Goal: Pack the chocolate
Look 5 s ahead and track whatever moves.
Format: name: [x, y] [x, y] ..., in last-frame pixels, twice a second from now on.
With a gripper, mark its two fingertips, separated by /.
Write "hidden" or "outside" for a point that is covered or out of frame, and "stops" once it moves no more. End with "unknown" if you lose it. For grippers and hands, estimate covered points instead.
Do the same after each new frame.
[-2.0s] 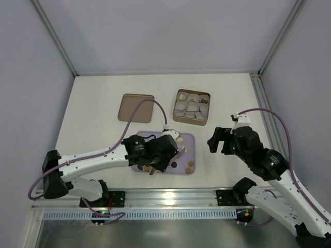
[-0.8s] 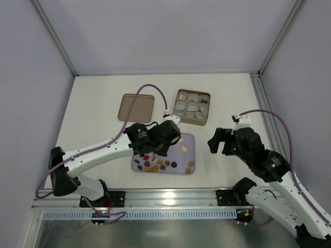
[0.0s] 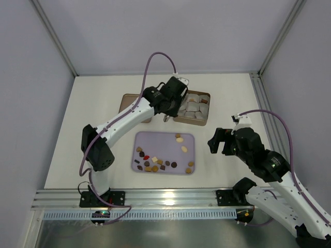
metal tongs: [175, 109] [174, 112] [175, 112] [176, 113] [178, 121] [177, 142] [177, 157] [177, 161] [177, 162] [176, 163] [174, 162]
robot's left gripper: [172, 112]/[175, 113] [171, 115]/[175, 117] [170, 114]/[175, 116] [171, 112]/[177, 114] [173, 112]/[179, 114] [170, 144]/[176, 148] [172, 156]/[178, 159] [172, 161]/[178, 165] [171, 163]/[178, 167] [172, 163]/[177, 166] [169, 162]/[174, 164]

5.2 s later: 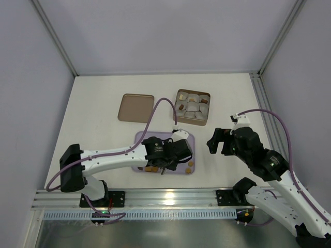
metal tongs: [173, 161] [172, 159] [174, 151] [179, 132] [183, 114] [186, 116] [186, 114] [187, 113] [187, 112] [179, 119] [167, 143]
white oval chocolate: hidden hidden hidden hidden [192, 100] hidden hidden hidden hidden [192, 109] [192, 109]
robot's left gripper: [168, 161]/[173, 163] [167, 159]/[172, 162] [167, 152]/[172, 155] [171, 133]/[176, 135] [178, 118]/[183, 120] [182, 120]/[186, 122] [181, 117]/[185, 119] [181, 116]/[186, 117] [181, 115]/[187, 117] [170, 117]/[176, 119] [159, 145]/[165, 148]

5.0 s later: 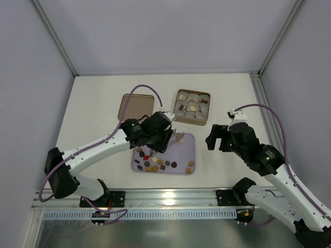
metal tongs: [167, 144] [169, 147] [168, 147] [168, 148] [167, 150] [165, 152] [164, 152] [165, 147] [173, 131] [188, 112] [195, 112]
robot's left gripper: [159, 146]/[165, 149] [162, 149]/[168, 153] [164, 150]/[169, 153] [164, 152]/[168, 154] [161, 153]/[165, 155] [159, 155]/[164, 158] [158, 156]/[162, 158] [159, 151]/[163, 153] [167, 135]/[170, 137] [183, 116]/[186, 117] [191, 116]/[194, 117]

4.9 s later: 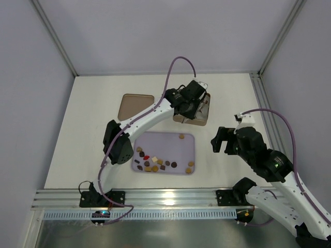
metal tongs: [194, 111] [196, 113] [196, 113] [195, 112] [194, 111] [191, 114] [184, 124] [177, 134] [174, 139] [173, 143] [171, 146]
robot's left gripper: [189, 115]/[193, 116] [192, 115]/[195, 117] [192, 114]/[196, 116] [192, 114]/[196, 116] [191, 114]/[196, 116] [180, 117]/[185, 119] [169, 139]/[174, 142] [168, 142]/[173, 145] [168, 143]/[173, 146] [168, 145]/[173, 148] [166, 148]/[171, 151]

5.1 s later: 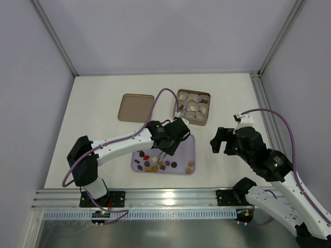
metal tongs: [171, 147] [171, 148] [170, 149] [170, 149] [165, 150] [162, 151] stops
robot's left gripper: [166, 148]/[171, 151] [166, 150]/[171, 153] [165, 150]/[170, 153] [165, 151]/[169, 153] [161, 152]/[165, 154] [158, 154]/[161, 156] stops

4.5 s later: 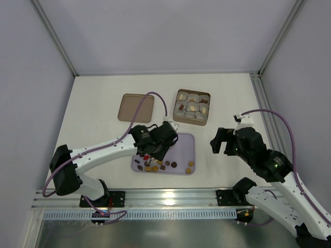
metal tongs: [162, 152] [162, 151] [162, 151] [162, 149] [167, 139] [170, 124] [173, 119] [174, 119] [174, 118] [174, 118] [170, 115]
robot's left gripper: [157, 154]/[162, 156] [157, 153]/[161, 156] [157, 153]/[161, 155] [157, 152]/[161, 154] [161, 141]/[165, 143] [165, 128]/[169, 130] [168, 122]/[172, 124] [169, 121]/[172, 123] [169, 121]/[173, 123] [168, 120]/[174, 122] [168, 116]/[174, 118]
robot's right gripper: [211, 142]/[230, 142] [211, 142]/[230, 142] [211, 142]/[230, 142] [211, 142]/[230, 142] [210, 139]/[228, 139] [208, 138]/[227, 138] stops

